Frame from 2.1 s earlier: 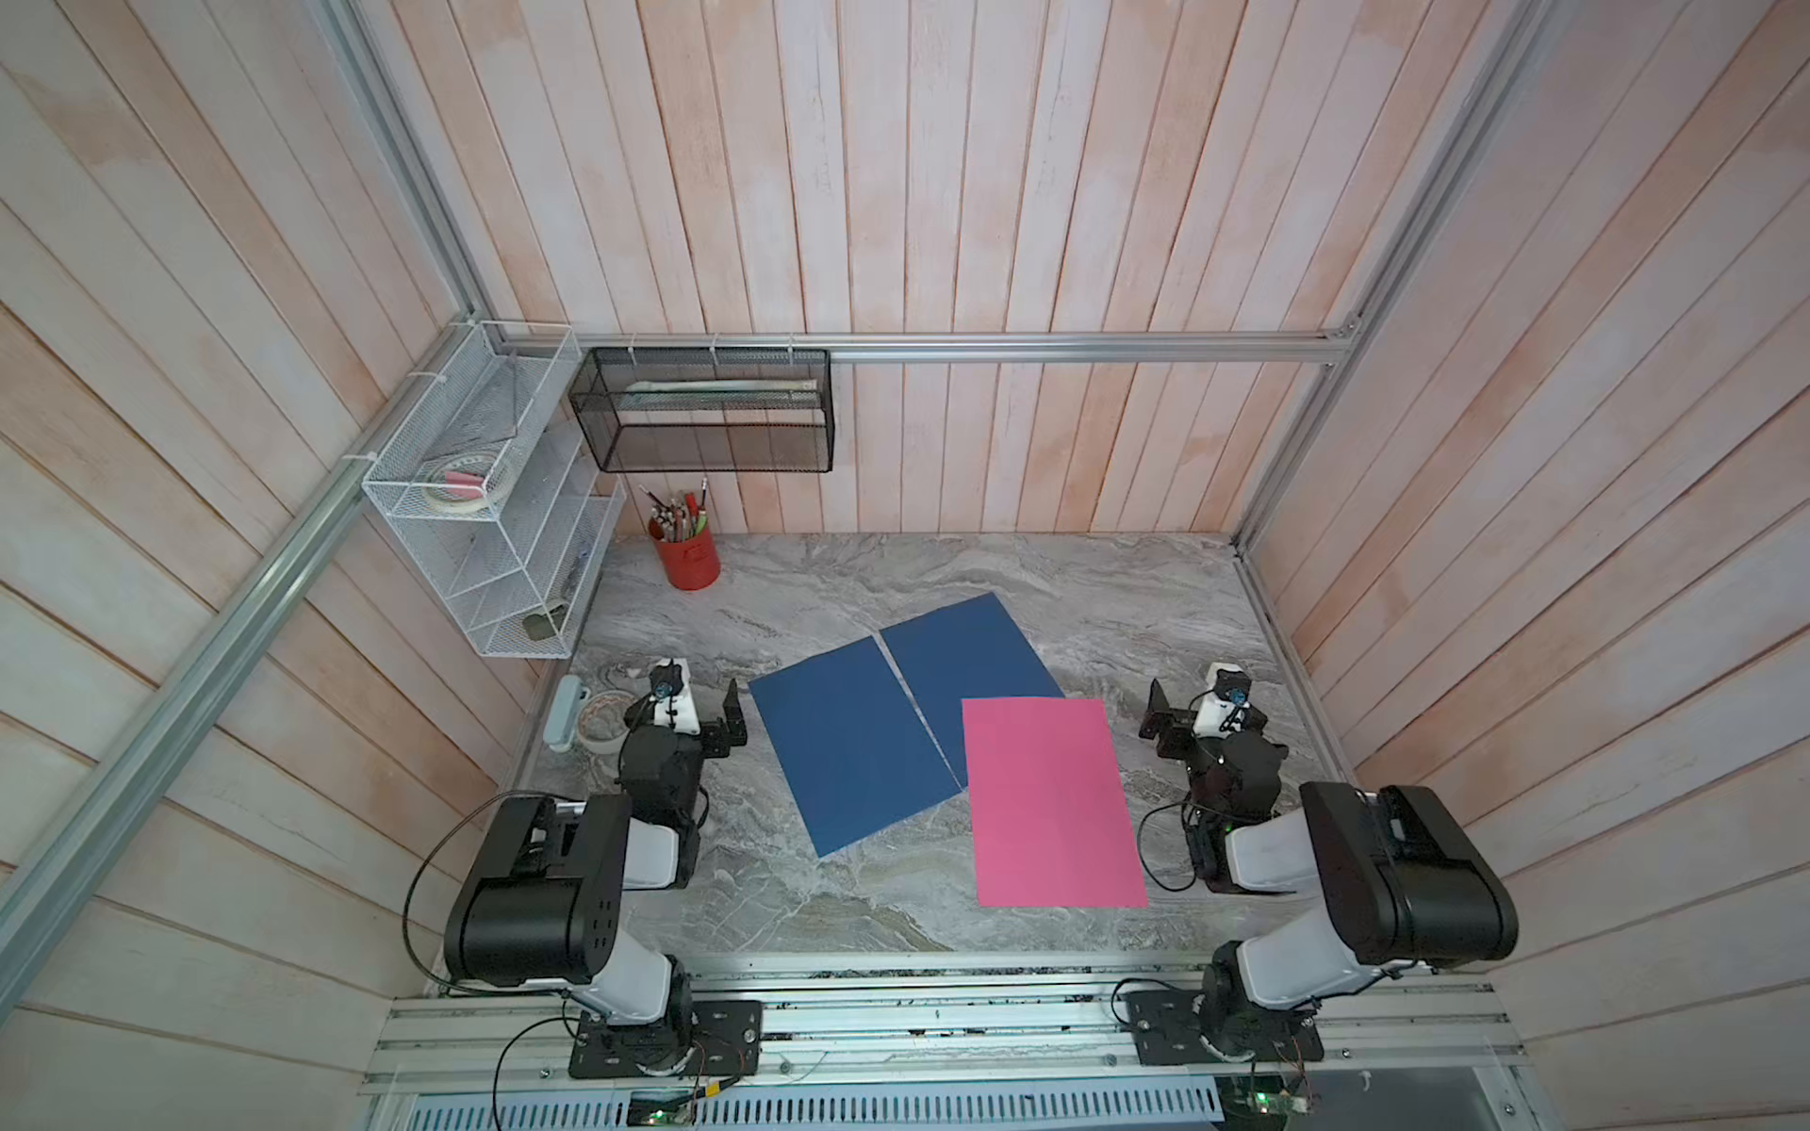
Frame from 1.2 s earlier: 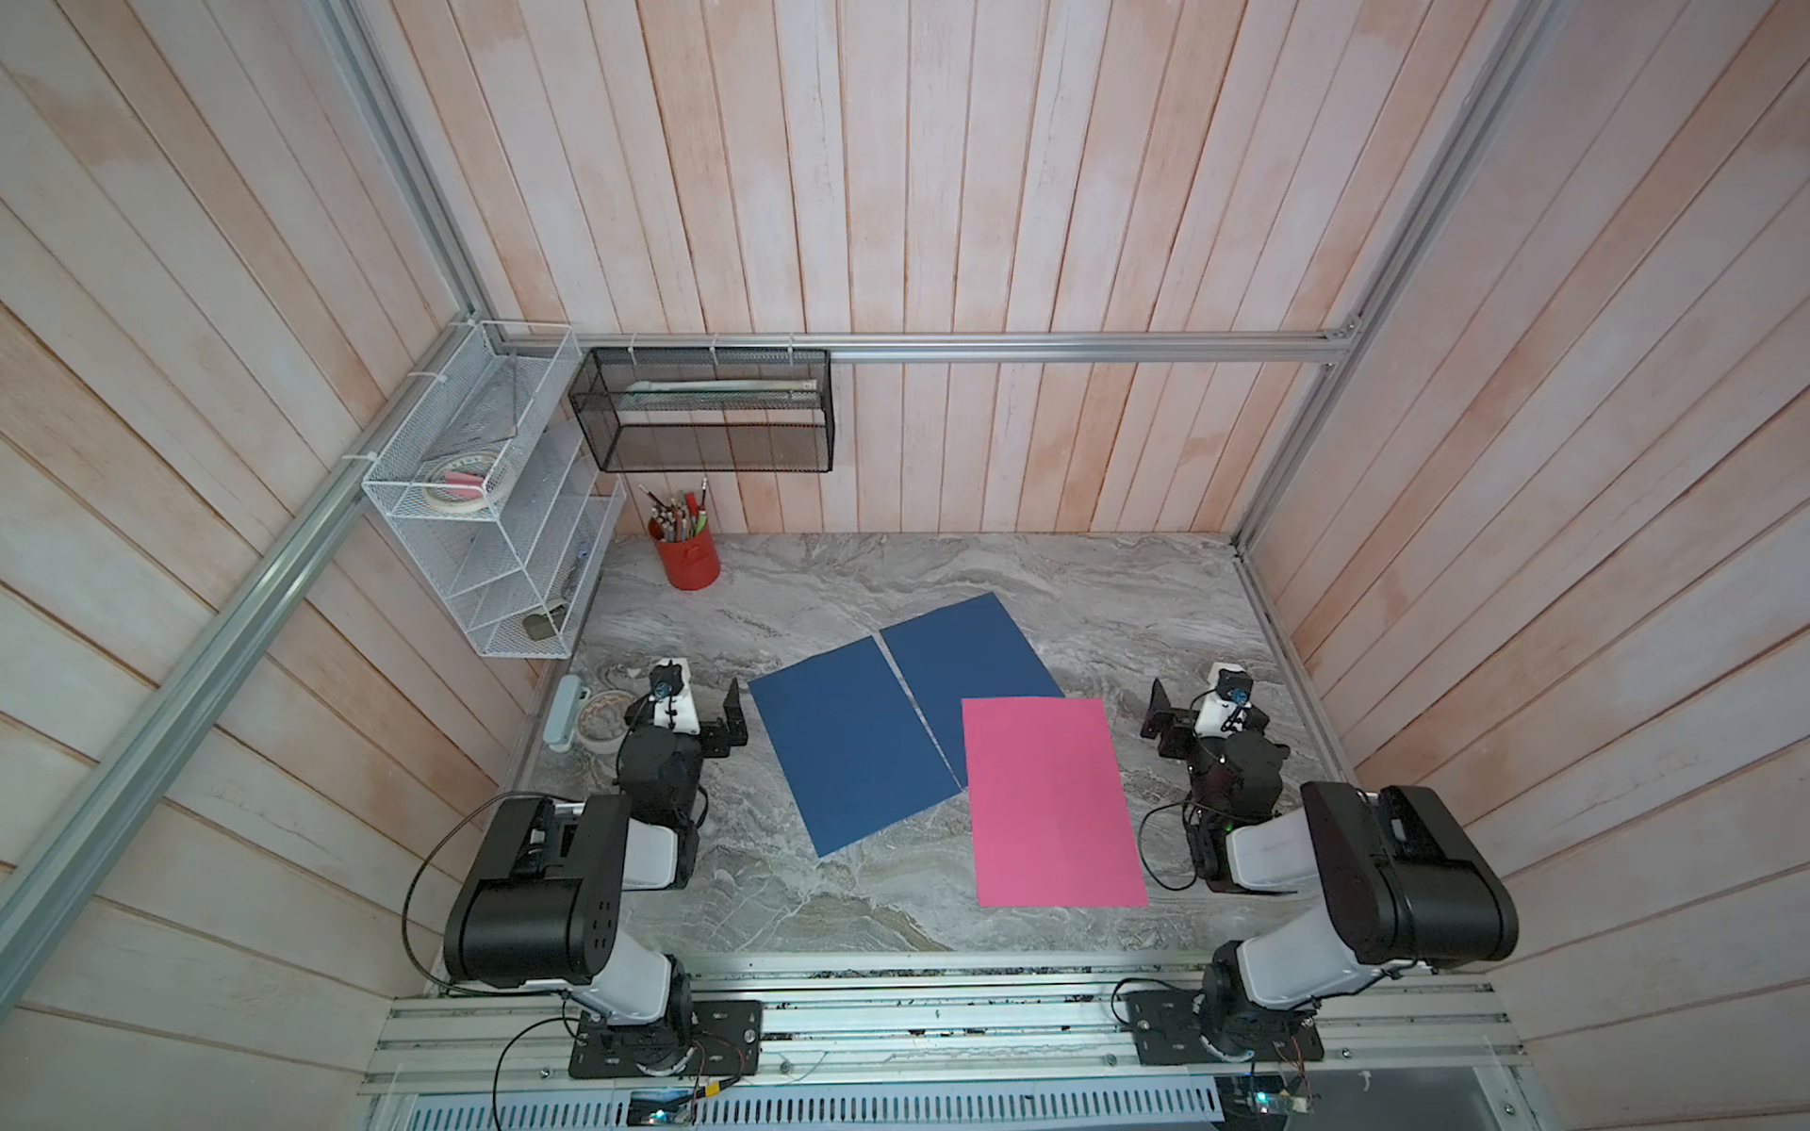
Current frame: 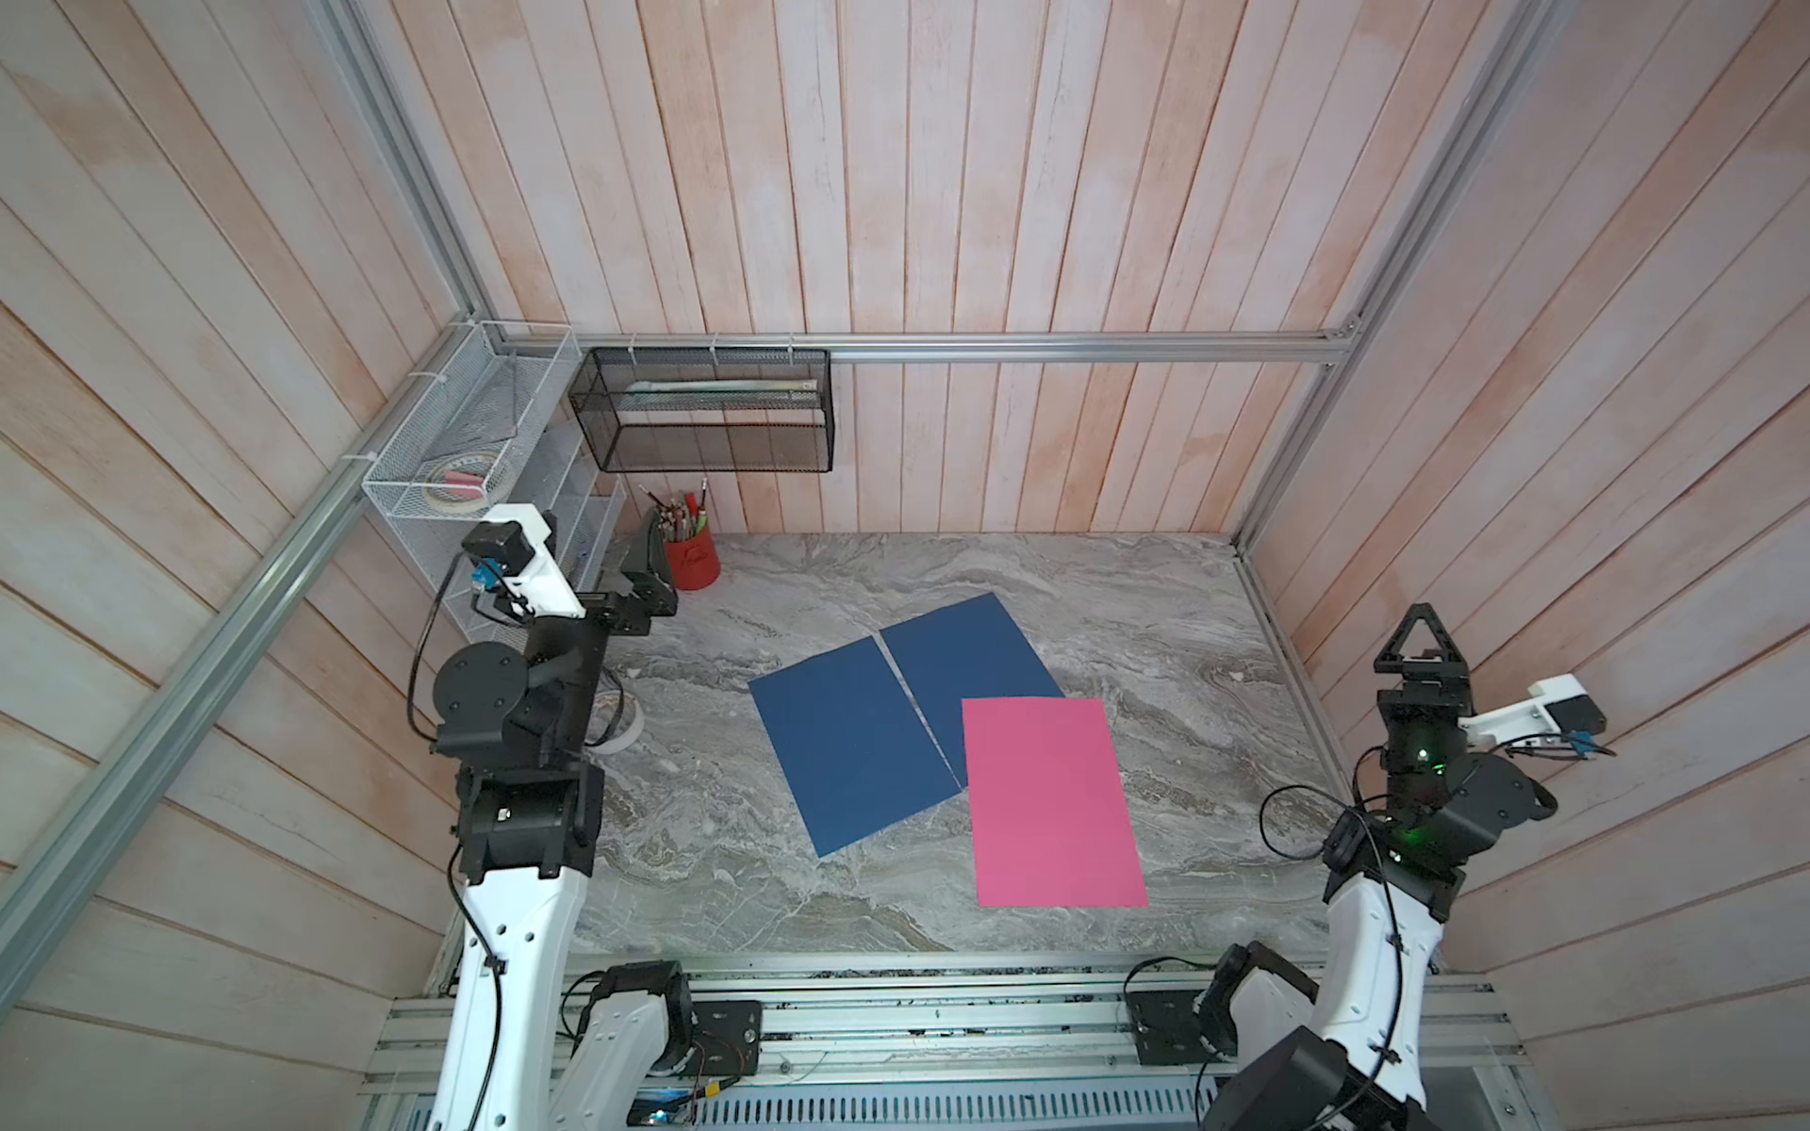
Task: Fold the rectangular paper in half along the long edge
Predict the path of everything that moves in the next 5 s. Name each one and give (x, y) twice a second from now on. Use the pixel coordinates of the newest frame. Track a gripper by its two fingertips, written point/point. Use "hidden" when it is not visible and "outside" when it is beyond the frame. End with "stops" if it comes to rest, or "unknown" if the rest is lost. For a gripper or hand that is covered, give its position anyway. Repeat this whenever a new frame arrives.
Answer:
pink paper sheet: (1049, 803) (1049, 803) (1049, 803) (1049, 803) (1049, 803) (1049, 803) (1045, 805) (1023, 813) (1014, 817) stops
robot's left gripper: (557, 514)/(655, 514) (627, 517)/(706, 528) (730, 533)/(790, 548) (896, 643)/(929, 652) (961, 712)/(962, 712) (1007, 728)/(1007, 728) (1007, 747)/(1007, 747) (1010, 761)/(1010, 761) stops
robot's right gripper: (1422, 606)/(1431, 649) (1412, 607)/(1414, 642) (1211, 561)/(1245, 586) (1126, 681)/(1161, 703) (1106, 748)/(1140, 771) (1103, 748)/(1135, 769) (1094, 743)/(1123, 762) (1065, 754)/(1091, 771) (1061, 758)/(1086, 776) (1053, 768)/(1075, 785) (1054, 800)/(1065, 810)

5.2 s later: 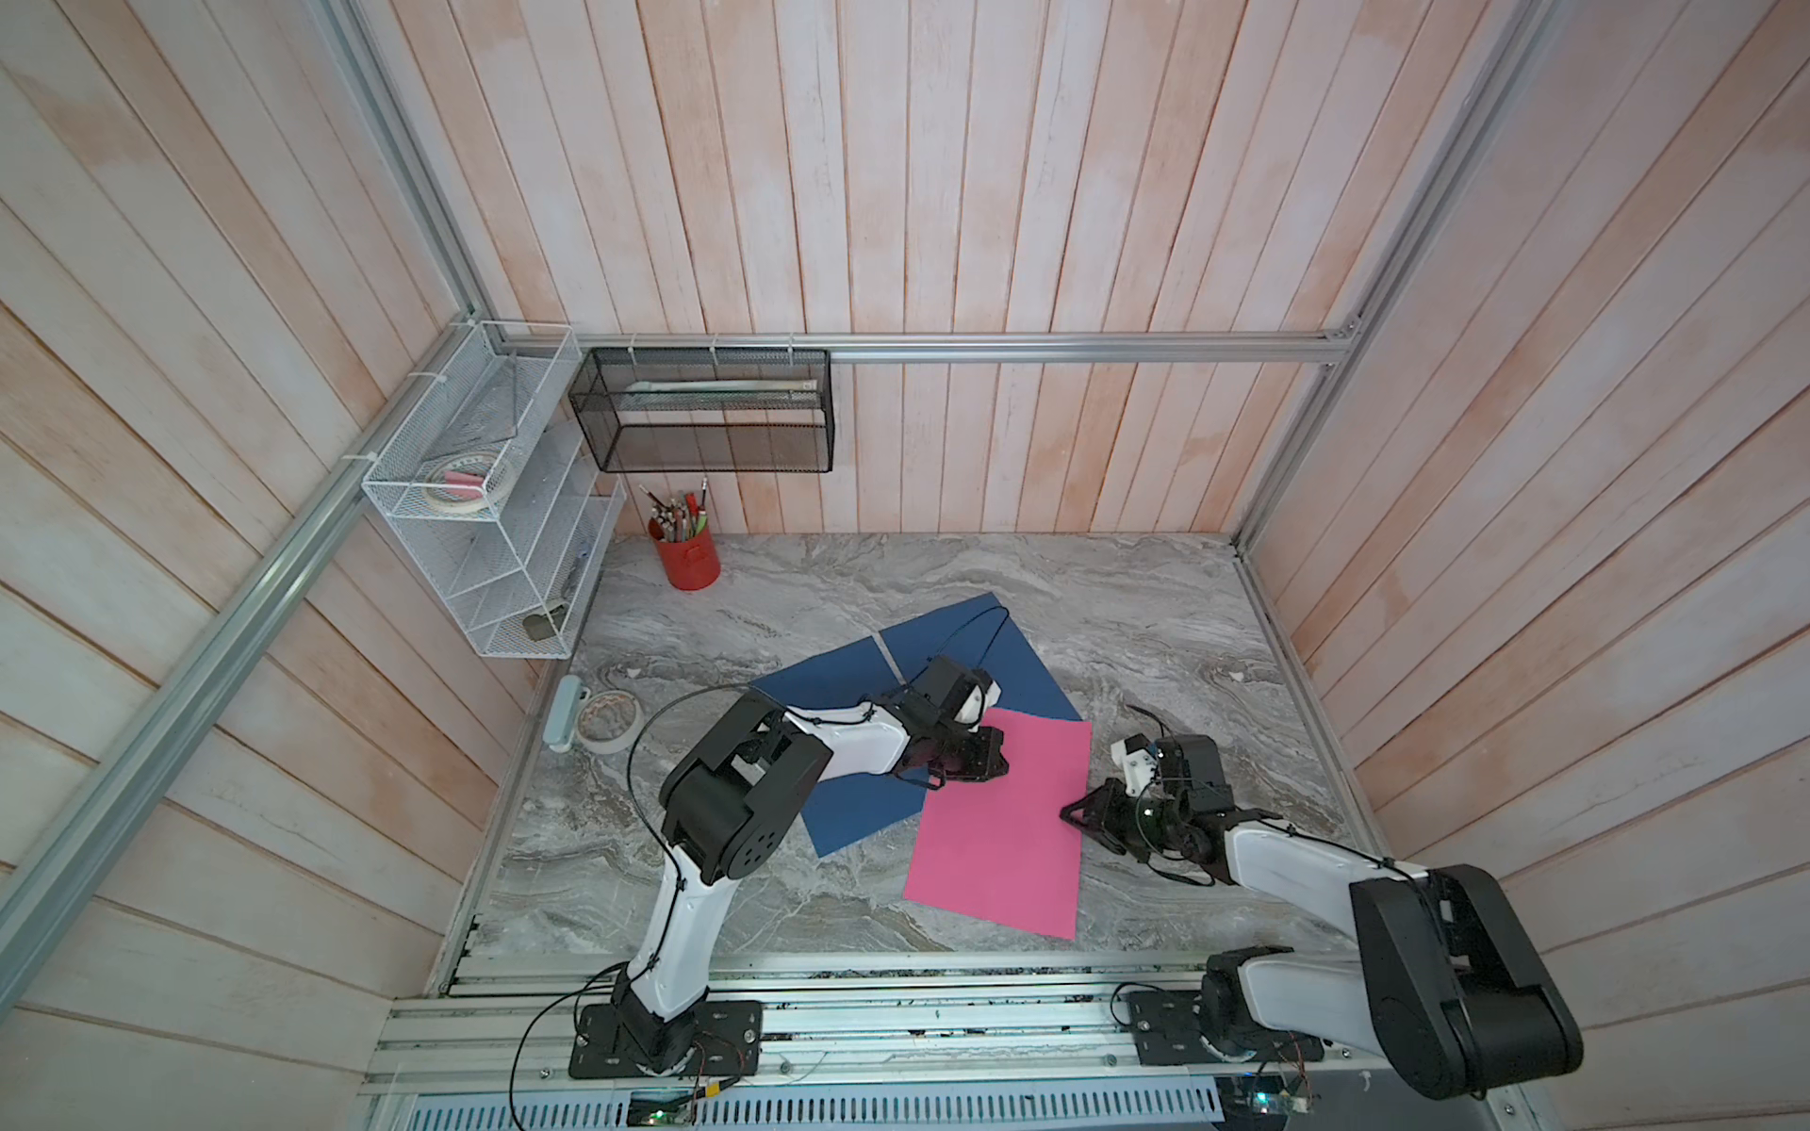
pink paper sheet: (1004, 820) (1007, 795) (1027, 744) (1021, 755) (1025, 755) (1022, 753) (1015, 750) (995, 743) (986, 738) stops
robot's left gripper: (1007, 770)/(1007, 770) (996, 747)/(996, 747) (947, 656)/(947, 656) (968, 733)/(968, 733) (957, 778)/(957, 778) stops
robot's right gripper: (1063, 813)/(1068, 817) (1071, 785)/(1071, 785) (1082, 727)/(1082, 727) (1077, 736)/(1077, 736) (1085, 736)/(1085, 736) (1080, 741)/(1080, 741) (1069, 733)/(1069, 733) (1024, 707)/(1024, 707) (981, 721)/(981, 721) (972, 727)/(972, 727) (961, 733)/(961, 733)

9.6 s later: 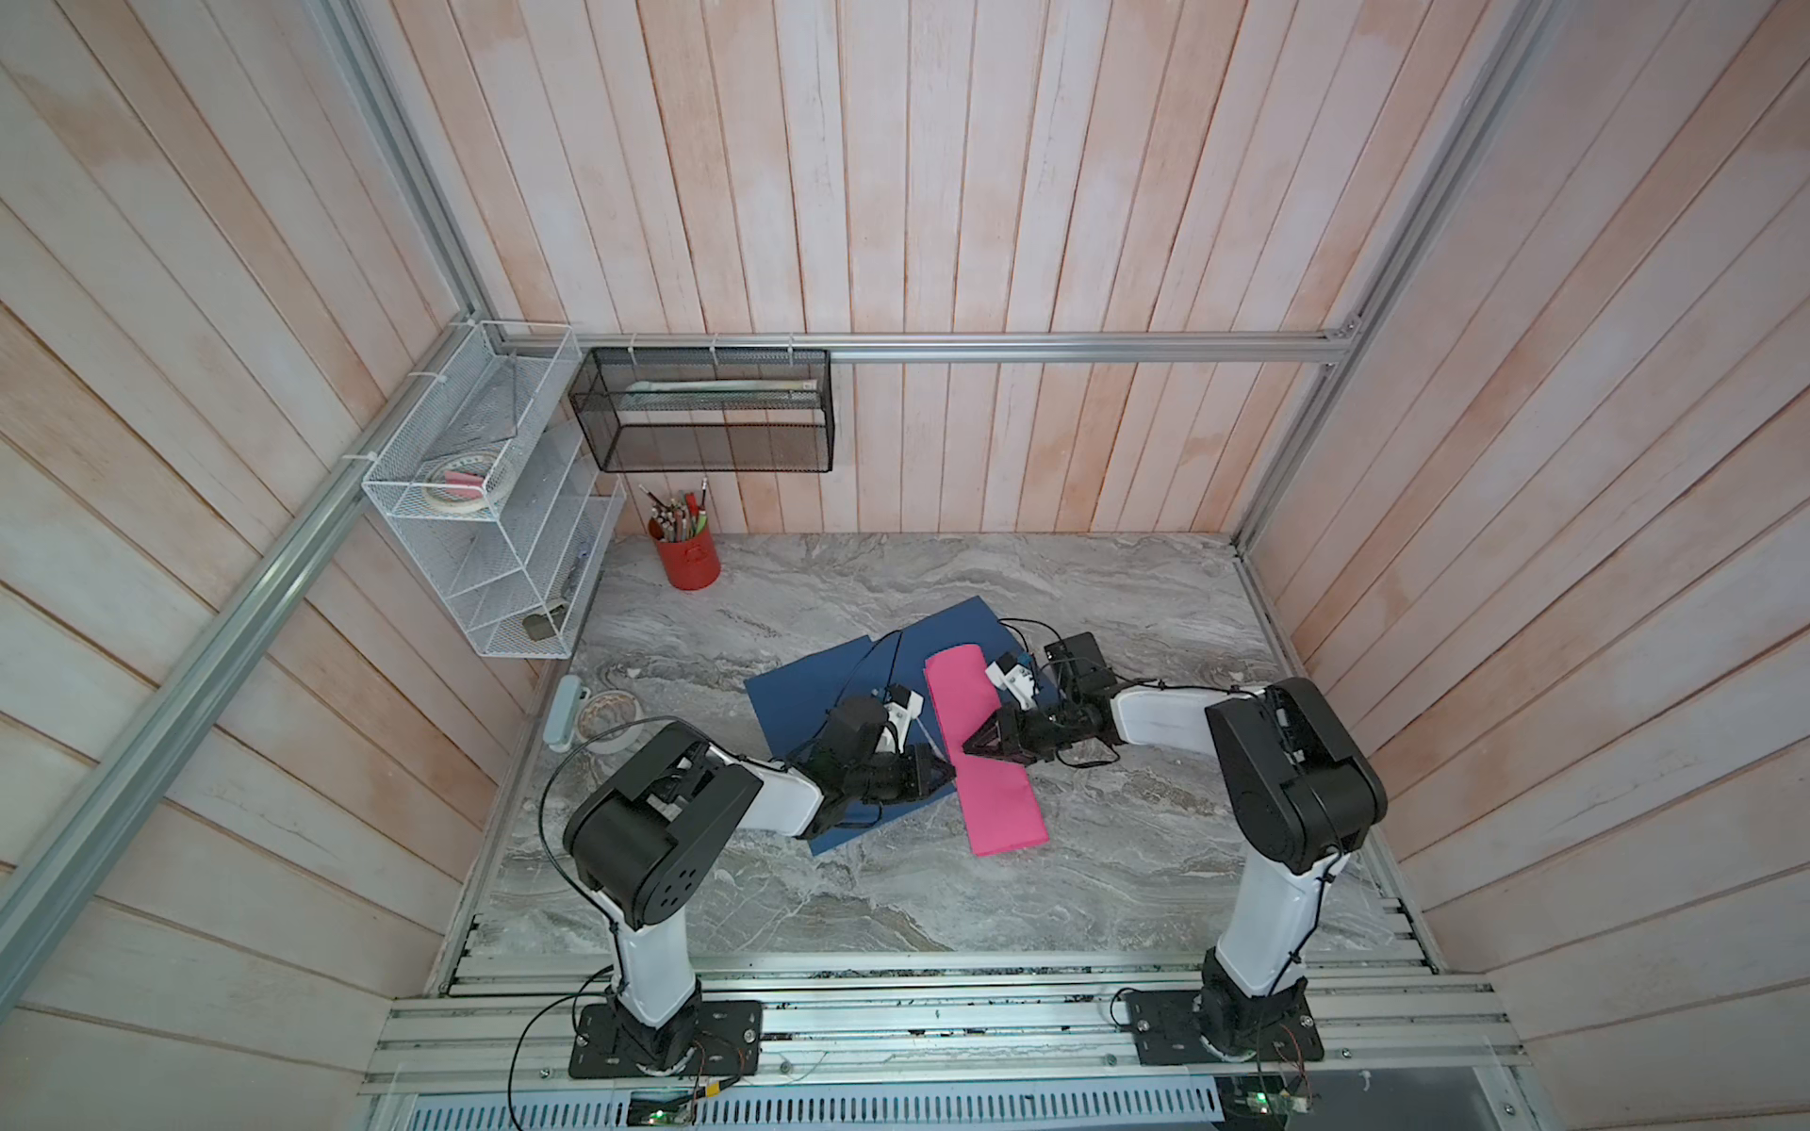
robot's right gripper: (964, 748)/(972, 750) (968, 752)/(976, 754) (968, 756)/(975, 758) (967, 757)/(975, 760) (967, 759)/(974, 761) (971, 754)/(976, 755) (1003, 746)/(1003, 746) (1035, 740)/(1035, 740) (1010, 751)/(1010, 751) (1049, 768)/(1049, 768) (1027, 766)/(1027, 766)

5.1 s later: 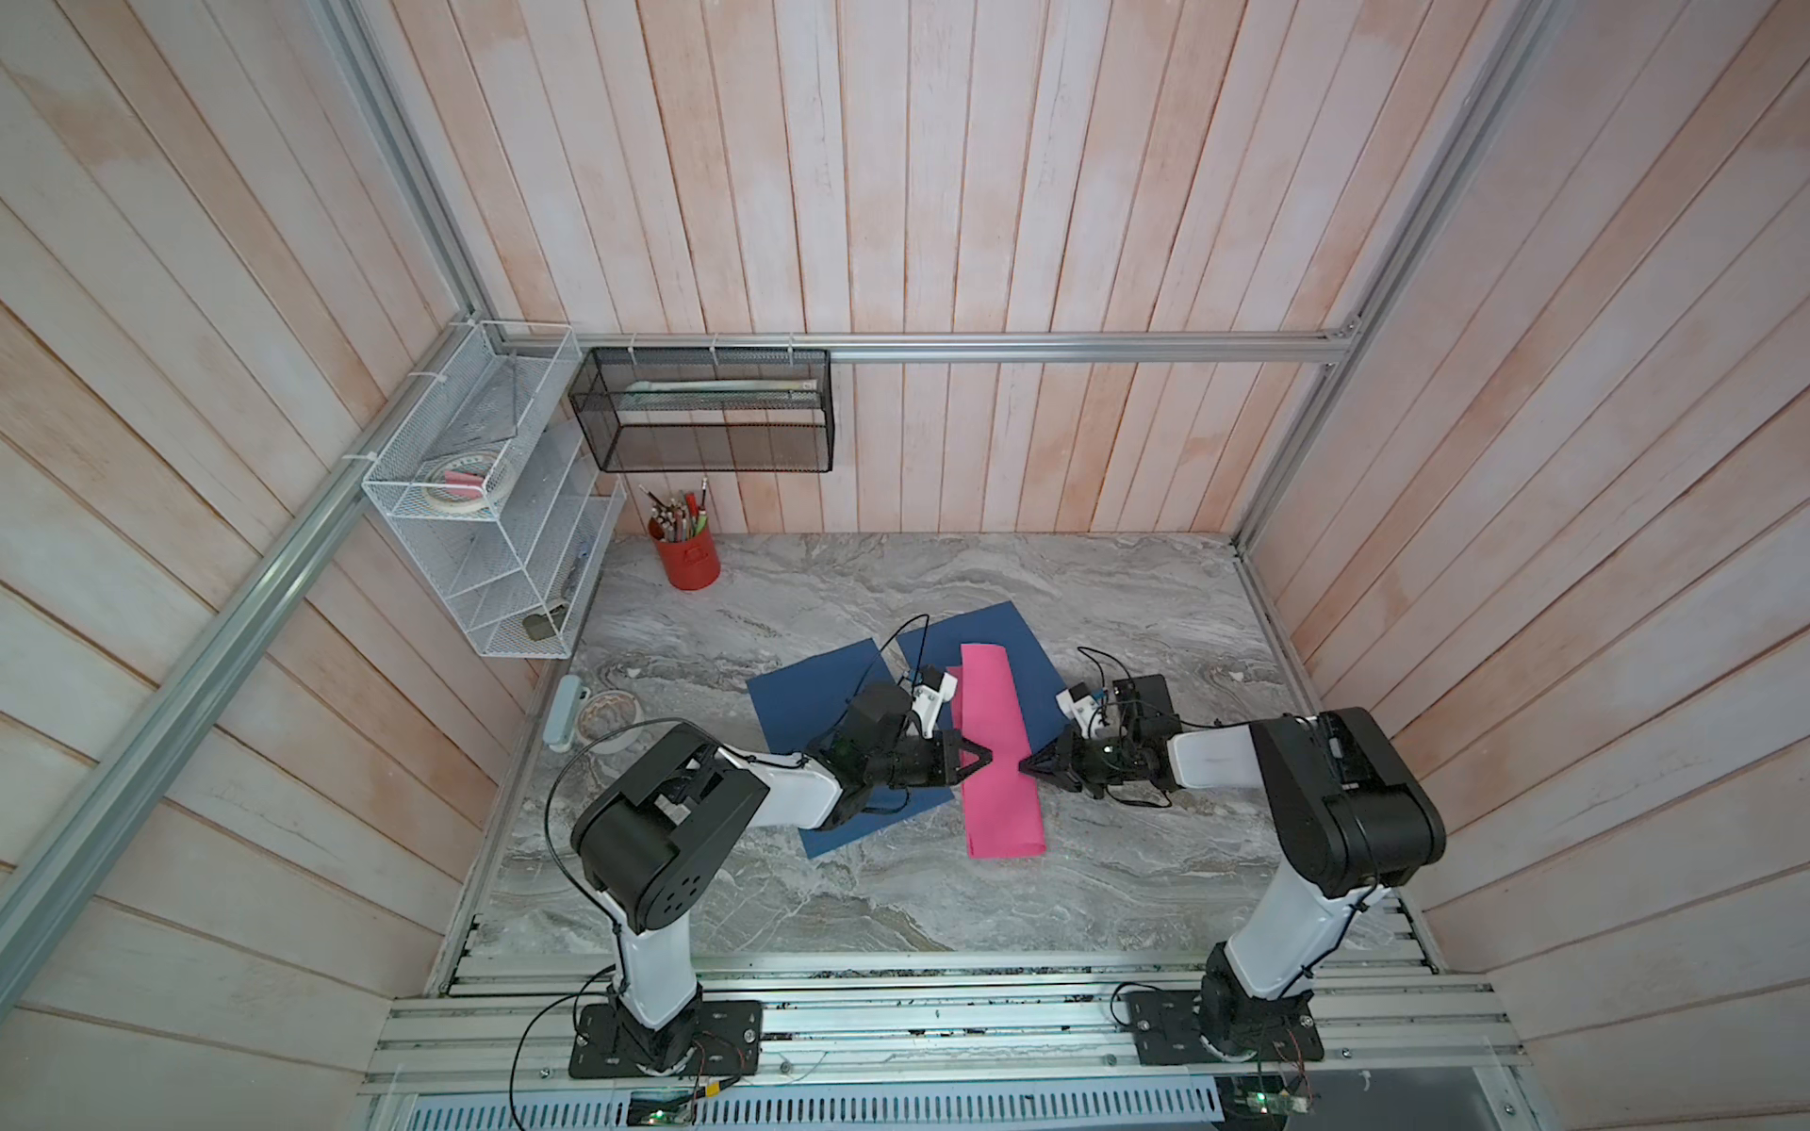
robot's right gripper: (1021, 767)/(1021, 767) (1015, 764)/(1015, 764) (1017, 766)/(1017, 766) (1018, 776)/(1018, 776) (1024, 793)/(1024, 794) (1015, 787)/(1016, 788) (1039, 819)/(1039, 819) (1004, 820)/(1004, 820) (1051, 840)/(1051, 840) (1023, 713)/(1023, 713) (1032, 724)/(1032, 724)

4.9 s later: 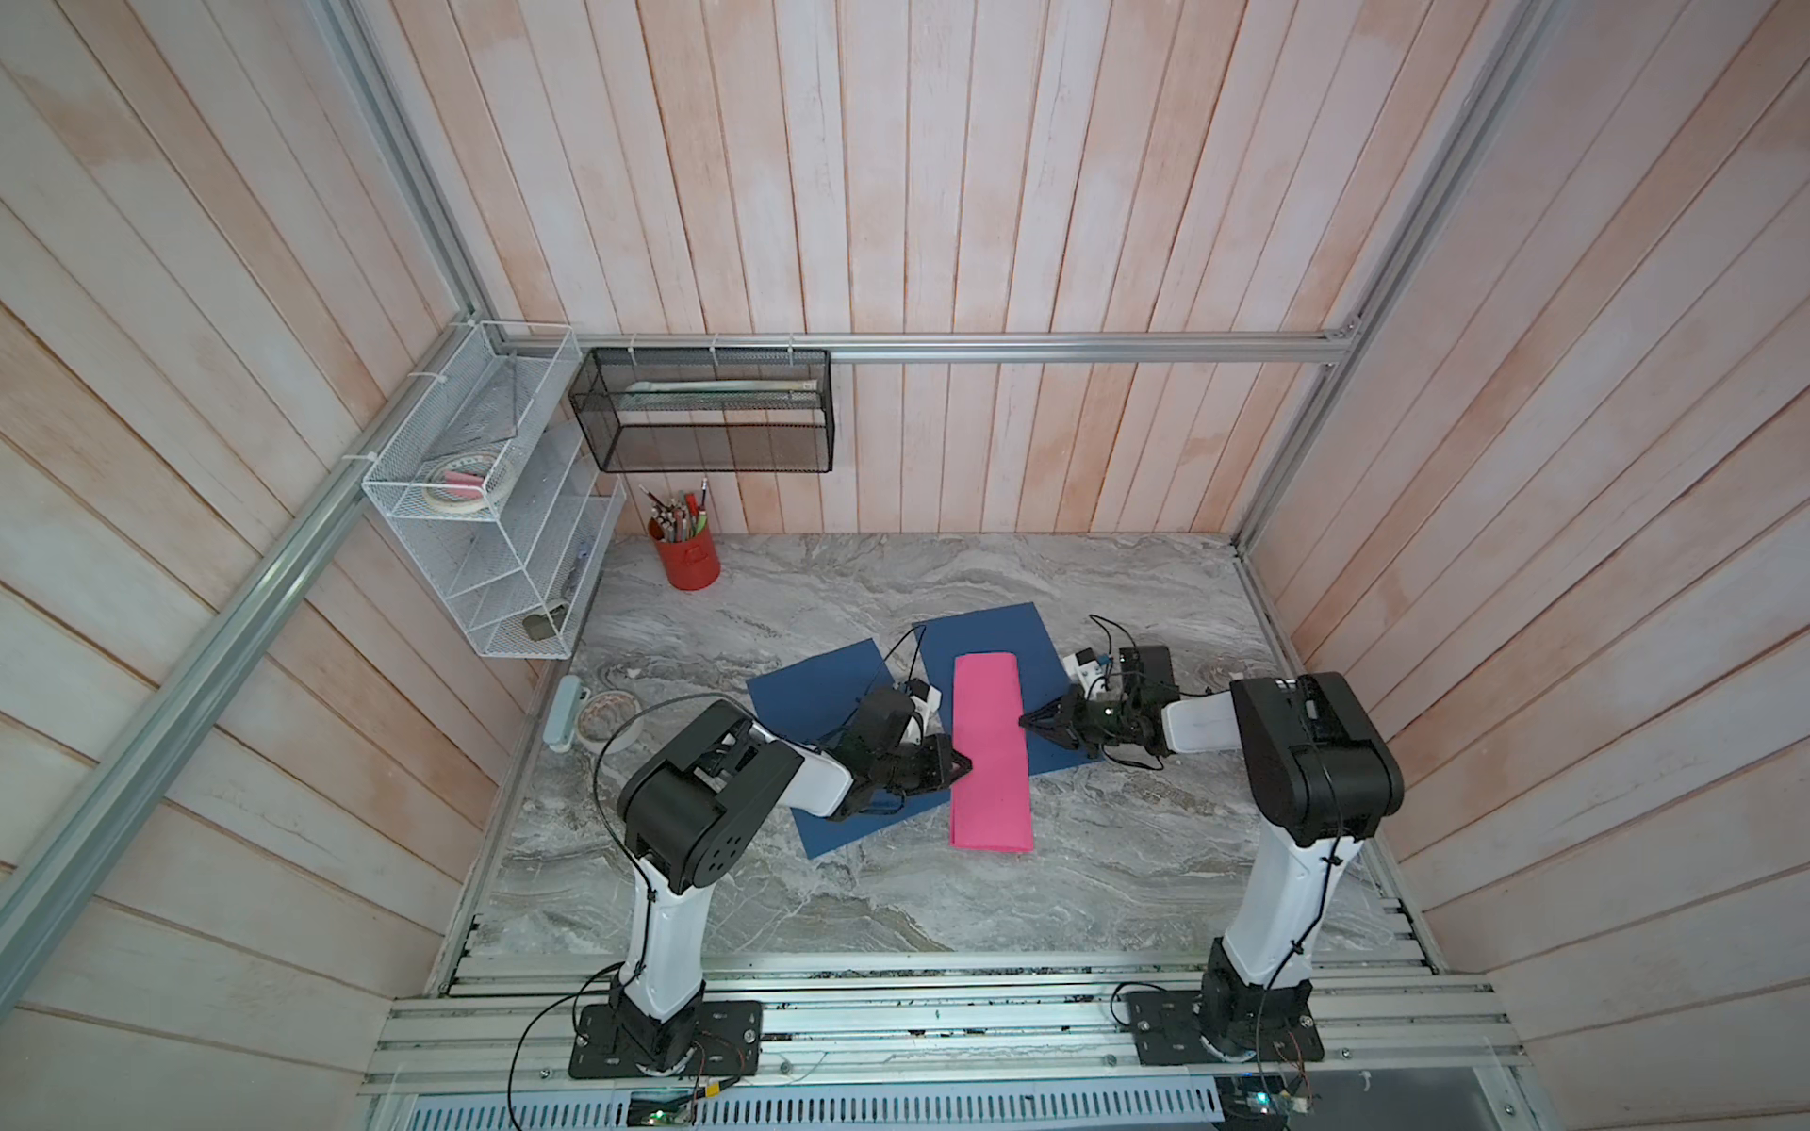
blue paper sheet: (1001, 693) (1003, 693) (1023, 693) (1037, 693) (1038, 693) (1038, 693) (1038, 693) (1038, 693) (1058, 698) (1050, 705) (1013, 713)
robot's left gripper: (969, 766)/(969, 766) (969, 766)/(969, 766) (969, 766)/(969, 766) (968, 766)/(968, 766) (957, 742)/(957, 742) (987, 705)/(988, 705) (993, 710)/(993, 710) (992, 710)/(992, 710) (991, 710)/(991, 710) (973, 723)/(973, 723) (971, 710)/(972, 710)
robot's right gripper: (1022, 721)/(1022, 721) (1034, 707)/(1034, 707) (1026, 733)/(1026, 733) (1024, 698)/(1024, 698) (1024, 721)/(1024, 721) (1022, 718)/(1022, 718) (1021, 717)/(1021, 718) (1023, 681)/(1023, 681) (1064, 700)/(1064, 700) (1054, 702)/(1055, 702) (1000, 714)/(1000, 714)

